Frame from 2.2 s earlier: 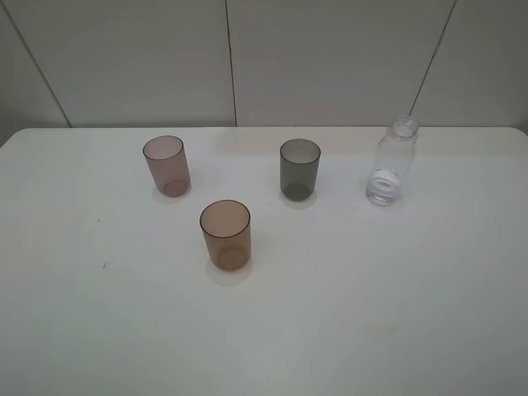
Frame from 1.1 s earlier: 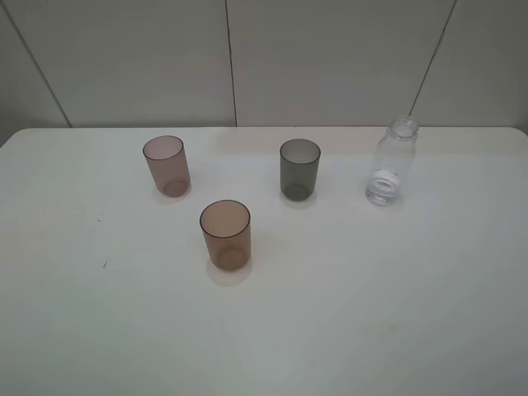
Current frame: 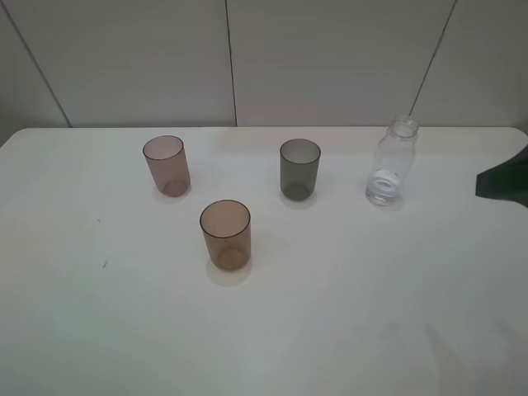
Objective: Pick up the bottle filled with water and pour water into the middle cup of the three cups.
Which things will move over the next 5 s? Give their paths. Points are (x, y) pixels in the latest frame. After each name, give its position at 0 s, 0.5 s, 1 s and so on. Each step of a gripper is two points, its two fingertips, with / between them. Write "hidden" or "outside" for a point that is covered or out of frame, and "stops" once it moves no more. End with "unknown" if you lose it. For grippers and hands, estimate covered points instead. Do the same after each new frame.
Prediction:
clear plastic bottle: (393, 162) (393, 162) (393, 162) (393, 162) (393, 162) (393, 162) (393, 162) (397, 160) (400, 158) (402, 144) (371, 166)
black robot gripper: (478, 181)/(526, 177) (435, 166)/(493, 161) (398, 155)/(462, 150) (383, 161)/(443, 159) (371, 165)/(427, 164) (370, 162)/(423, 162) (370, 158)/(418, 159) (372, 157)/(416, 158) (375, 156)/(415, 157) (371, 150)/(413, 139) (340, 181)/(380, 155)

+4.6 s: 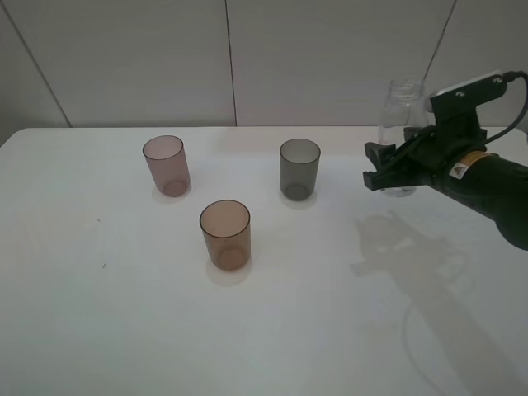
clear plastic bottle: (403, 139) (358, 176) (344, 183) (315, 192) (307, 191) (303, 178) (297, 170) (293, 168) (290, 166) (287, 163) (285, 161)
black robot gripper: (370, 148)/(412, 133) (329, 193)/(368, 164) (320, 201)/(357, 163) (296, 211)/(321, 164) (299, 216)/(306, 161) (298, 205)/(301, 146) (297, 198)/(295, 141) (296, 195)/(288, 141) (296, 191)/(283, 139) (295, 187)/(279, 137) (293, 184)/(275, 134)

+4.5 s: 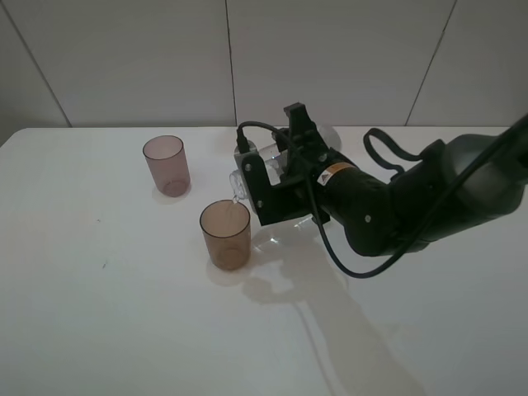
clear plastic bottle: (287, 163) (285, 161) (283, 158) (282, 155) (283, 150) (283, 146) (283, 142) (279, 139) (277, 138) (278, 142) (279, 146)
black robot gripper: (295, 187)/(279, 137) (293, 184)/(275, 134) (291, 181)/(272, 131) (291, 177)/(270, 127) (291, 171)/(270, 122) (292, 166)/(270, 117) (293, 161)/(268, 112) (291, 158)/(261, 116) (289, 156)/(257, 117) (289, 161)/(261, 118) (289, 167)/(265, 119)

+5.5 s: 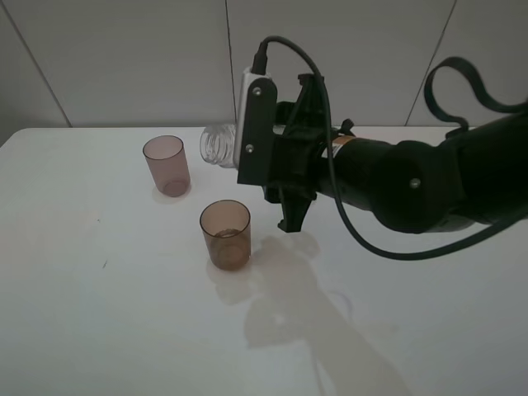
clear plastic bottle: (276, 148) (301, 156) (355, 166) (367, 176) (379, 185) (381, 188) stops
black robot gripper: (271, 186)/(280, 110) (276, 176)/(323, 138) (334, 169)/(379, 149) (343, 178)/(387, 163) (352, 186)/(394, 177) (350, 170)/(405, 161) (360, 151)/(415, 139) (387, 130)/(425, 107) (486, 168)/(523, 120) outside outside

